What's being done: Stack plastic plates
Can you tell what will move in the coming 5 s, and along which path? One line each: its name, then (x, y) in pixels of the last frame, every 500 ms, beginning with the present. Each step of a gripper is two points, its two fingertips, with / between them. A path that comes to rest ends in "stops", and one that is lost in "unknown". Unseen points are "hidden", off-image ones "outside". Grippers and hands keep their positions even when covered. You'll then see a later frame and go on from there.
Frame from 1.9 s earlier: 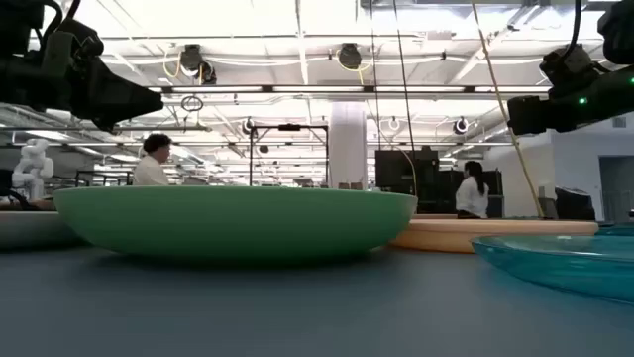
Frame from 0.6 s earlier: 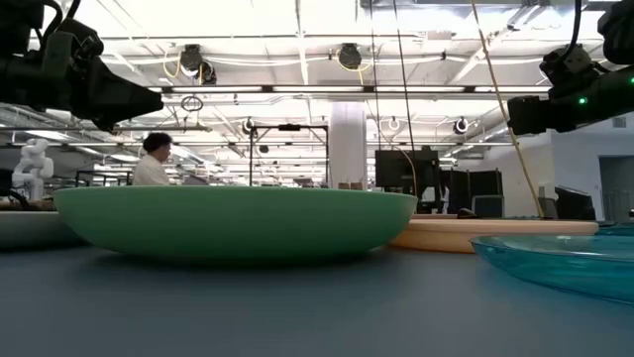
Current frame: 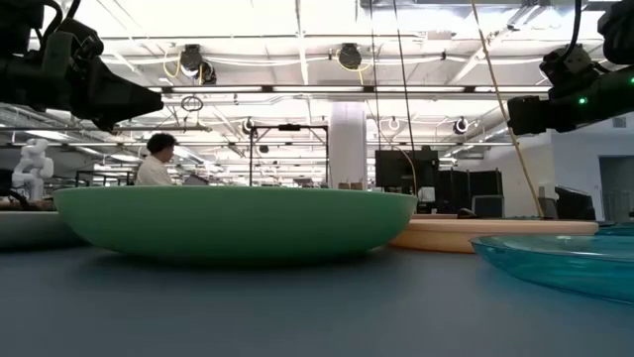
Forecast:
robot's left gripper: (162, 107)/(159, 100) (162, 107)/(159, 100) (162, 107)/(159, 100) (162, 107)/(159, 100) (162, 107)/(159, 100) (162, 107)/(159, 100) (162, 104)/(160, 101) (161, 57)/(156, 39) (181, 14)/outside (228, 70)/(232, 55) (228, 105)/(233, 94)
robot's right gripper: (509, 129)/(516, 127) (509, 129)/(516, 127) (509, 129)/(516, 127) (509, 129)/(516, 127) (509, 129)/(516, 127) (509, 129)/(516, 127) (509, 129)/(516, 127) (489, 110)/(494, 115) (473, 24)/(470, 33) (445, 46)/(444, 52) (444, 34)/(442, 40)

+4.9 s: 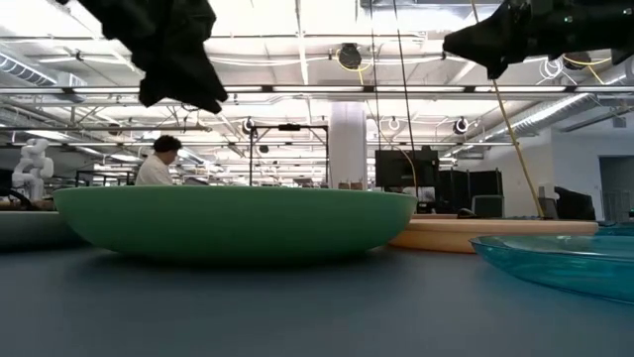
light green plate: (235, 224) (235, 224) (235, 224) (235, 224) (235, 224) (235, 224) (226, 225) (216, 221) (220, 159) (207, 108) (164, 149)
robot's left gripper: (220, 109)/(225, 98) (257, 107)/(266, 94) (219, 171)/(221, 169) (219, 177)/(224, 179) (219, 182)/(223, 186) (212, 208)/(217, 213) (207, 230)/(208, 233) (212, 201)/(212, 201) (209, 112)/(210, 112) (149, 87)/(149, 87) (126, 108)/(127, 108)
robot's right gripper: (443, 36)/(442, 42) (444, 37)/(442, 42) (444, 37)/(442, 42) (444, 40)/(442, 44) (444, 44)/(442, 48) (445, 46)/(443, 50) (444, 46)/(443, 50) (444, 46)/(442, 50) (444, 47)/(442, 51) (443, 62)/(443, 64) (443, 62)/(443, 64)

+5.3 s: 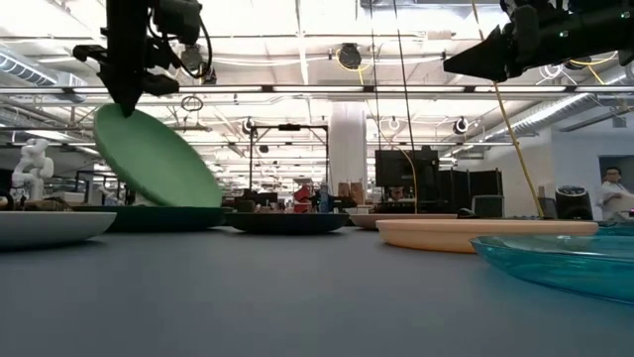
light green plate: (158, 161) (156, 208) stops
robot's left gripper: (126, 116)/(128, 117) (127, 119)/(131, 121) (183, 118)/(187, 119) (215, 117)/(214, 119) (203, 99)/(203, 99) (120, 139)/(119, 136) outside outside outside outside outside
robot's right gripper: (443, 62)/(443, 65) (443, 62)/(443, 65) (444, 66)/(443, 68) (437, 71)/(438, 75) (389, 58)/(391, 63) (385, 78)/(386, 82) (388, 83)/(388, 86) (394, 92)/(394, 96) (397, 98)/(398, 101) stops

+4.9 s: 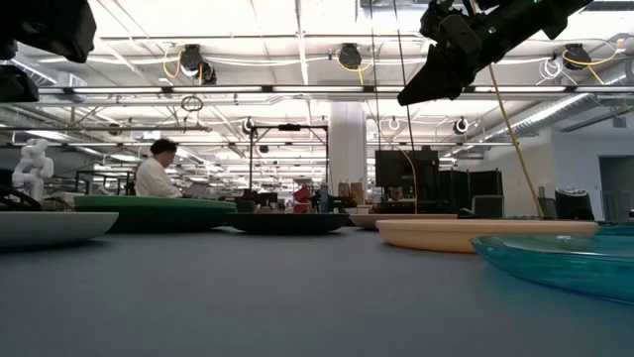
light gray plate: (24, 229) (24, 229) (24, 229) (66, 170) (129, 131) (199, 116) (216, 141) (189, 178) (173, 200) hidden hidden
robot's left gripper: outside (3, 186)/outside outside outside (98, 92)/(98, 92) (187, 108)/(186, 108) (220, 122)/(220, 122) (185, 180)/(185, 180) (180, 181)/(180, 181) (214, 174)/(214, 174) (289, 135)/(289, 134)
robot's right gripper: (397, 98)/(398, 101) (398, 99)/(398, 102) (398, 99)/(399, 102) (398, 99)/(398, 102) (398, 99)/(398, 102) (401, 103)/(402, 106) (406, 110)/(407, 113) (414, 119)/(415, 122) stops

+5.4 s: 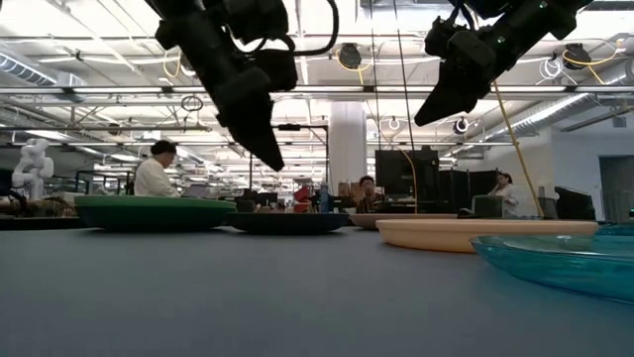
black plate: (286, 222) (286, 221) (286, 219) (283, 212) (272, 184) (256, 152) (219, 124) (183, 145) (168, 170) (167, 178) (165, 179)
robot's left gripper: (279, 169)/(280, 168) (279, 212)/(280, 218) (280, 222)/(281, 228) (285, 226)/(285, 228) (295, 186)/(295, 186) (256, 153)/(256, 153) (235, 98)/(235, 98) (196, 143)/(196, 143) (184, 171)/(185, 171) (192, 171)/(193, 172) (192, 171)/(193, 172)

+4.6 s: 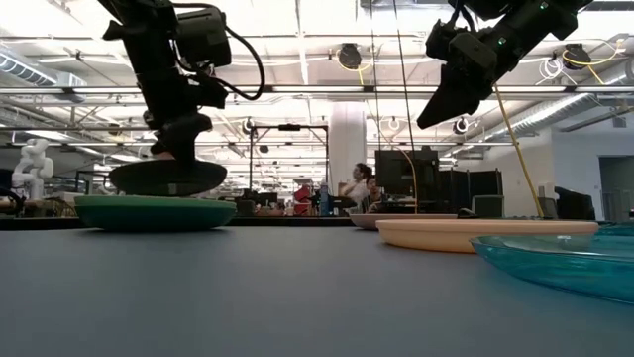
robot's left gripper: (192, 171)/(193, 172) (192, 171)/(193, 172) (192, 171)/(193, 172) (191, 172)/(193, 173) (194, 169)/(201, 172) (251, 123)/(255, 120) (278, 101)/(281, 94) (272, 96)/(272, 90) (248, 121)/(248, 123) (244, 124)/(243, 128) (242, 126)/(242, 129)
robot's right gripper: (417, 122)/(418, 125) (418, 123)/(419, 126) (419, 124)/(420, 127) (419, 124)/(420, 127) (419, 124)/(420, 127) (417, 122)/(418, 125) (425, 125)/(425, 130) (412, 163)/(413, 166) (403, 169)/(398, 171) (446, 232)/(437, 228) (443, 239)/(440, 238)

